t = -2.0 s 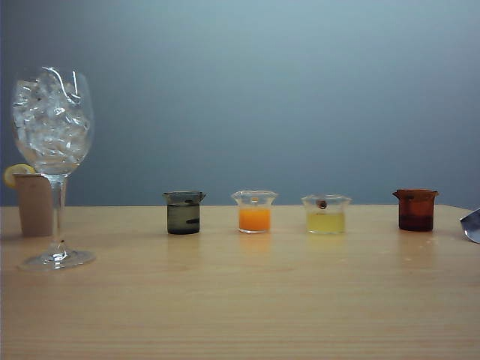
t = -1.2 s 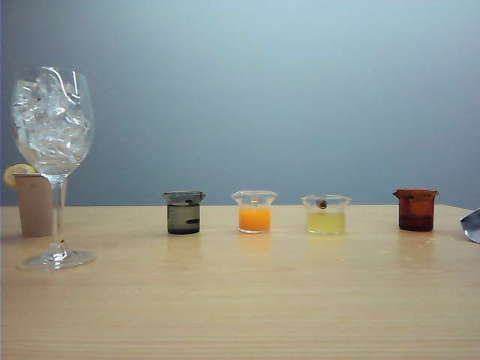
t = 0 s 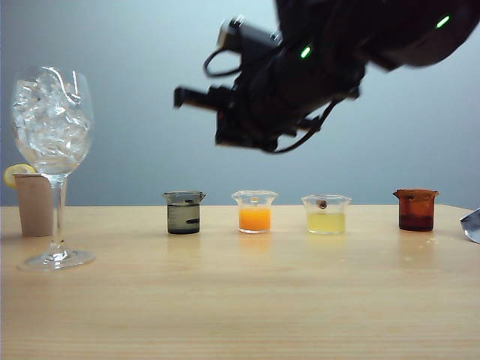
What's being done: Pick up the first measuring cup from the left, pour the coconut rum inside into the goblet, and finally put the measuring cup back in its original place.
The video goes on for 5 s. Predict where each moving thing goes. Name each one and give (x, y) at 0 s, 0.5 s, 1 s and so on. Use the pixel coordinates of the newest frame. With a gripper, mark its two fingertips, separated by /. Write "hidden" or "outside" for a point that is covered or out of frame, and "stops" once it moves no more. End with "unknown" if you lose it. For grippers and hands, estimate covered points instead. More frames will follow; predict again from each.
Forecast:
smoky gray glass measuring cup: (184, 212) (184, 212) (184, 212) (184, 212) (184, 212) (184, 212) (184, 212) (184, 212) (186, 210) (184, 207) (183, 175)
robot's right gripper: (215, 144)/(218, 145) (191, 176)/(194, 176) (164, 181)/(216, 189) (147, 207)/(205, 212) (148, 205)/(204, 213) (155, 203)/(208, 210) (163, 213)/(214, 224) (159, 212)/(209, 223) (169, 213)/(197, 220) (166, 216)/(196, 217) (168, 169)/(197, 171)

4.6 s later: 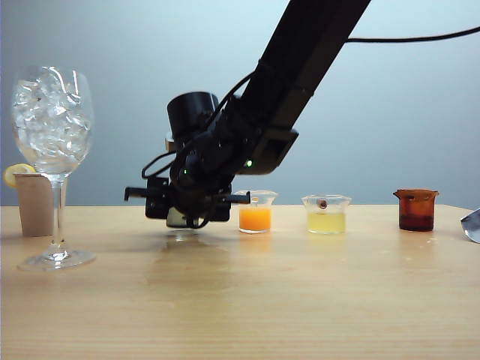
smoky gray glass measuring cup: (184, 206) (183, 165) (183, 123) (183, 85) (182, 61) (158, 40) (142, 27) (135, 16) (122, 25) (110, 31) (110, 31)
robot's right gripper: (167, 212)/(196, 213) (169, 149)/(198, 152) (175, 123)/(205, 126) (165, 93)/(198, 97) (158, 65)/(193, 73) (119, 38)/(158, 49) (116, 33)/(154, 42) (111, 15)/(149, 25) (94, 22)/(130, 30) (87, 38)/(123, 43) (87, 39)/(123, 43)

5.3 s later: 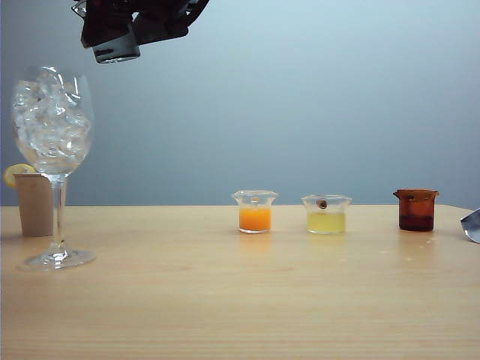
smoky gray glass measuring cup: (109, 31) (109, 32) (112, 34) (112, 36) (108, 38) (103, 37) (98, 35) (93, 37) (91, 35) stops
robot's right gripper: (88, 41)/(122, 42) (89, 44)/(121, 40) (98, 48)/(128, 42) (96, 49)/(123, 38) (95, 53)/(119, 38) (91, 52)/(113, 36) (87, 48)/(109, 32) (82, 53)/(102, 33) (83, 54)/(99, 31) stops

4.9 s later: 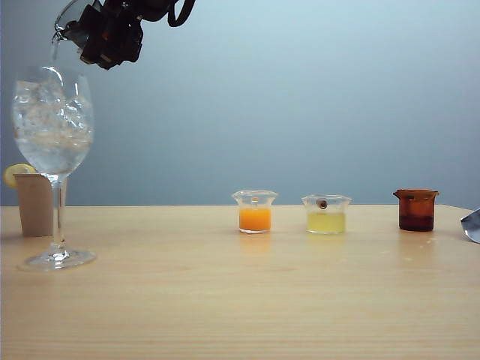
smoky gray glass measuring cup: (92, 31) (92, 30) (91, 29) (90, 29) (91, 28) (91, 28) (92, 29) (92, 27) (88, 21) (84, 16) (96, 18)
robot's right gripper: (85, 56)/(97, 30) (86, 56)/(97, 29) (85, 55)/(95, 28) (86, 56)/(94, 27) (87, 56)/(92, 25) (89, 56)/(90, 23) (90, 57)/(88, 22) (91, 53)/(86, 17) (86, 44)/(79, 7) (84, 41)/(76, 3) (87, 42)/(93, 10)

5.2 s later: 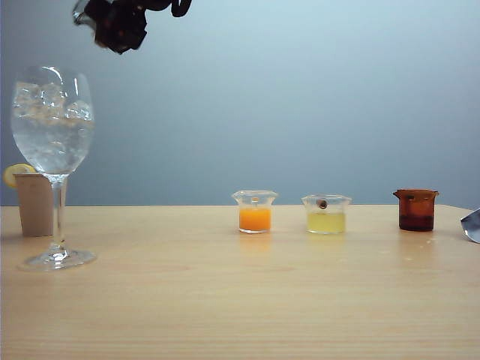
smoky gray glass measuring cup: (107, 20) (167, 30) (181, 88) (186, 145) (180, 193) (177, 200) (169, 210) (169, 211) (170, 212) (170, 213) (165, 214)
robot's right gripper: (101, 38)/(119, 15) (148, 36)/(180, 44) (170, 89)/(201, 97) (163, 144)/(195, 151) (161, 196)/(192, 203) (157, 200)/(186, 206) (153, 215)/(183, 217) (156, 216)/(190, 218) (146, 215)/(190, 218) (140, 207)/(188, 211) (139, 203)/(189, 206)

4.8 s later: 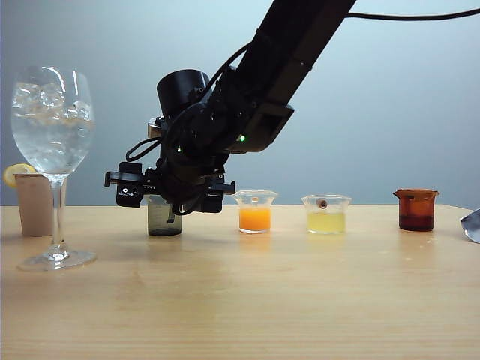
robot's right gripper: (136, 204)/(184, 208) (156, 198)/(207, 202) (226, 109)/(270, 117) (300, 21)/(303, 22) outside outside (476, 24)/(478, 26) (471, 127)/(474, 127) (474, 195)/(477, 196) outside outside

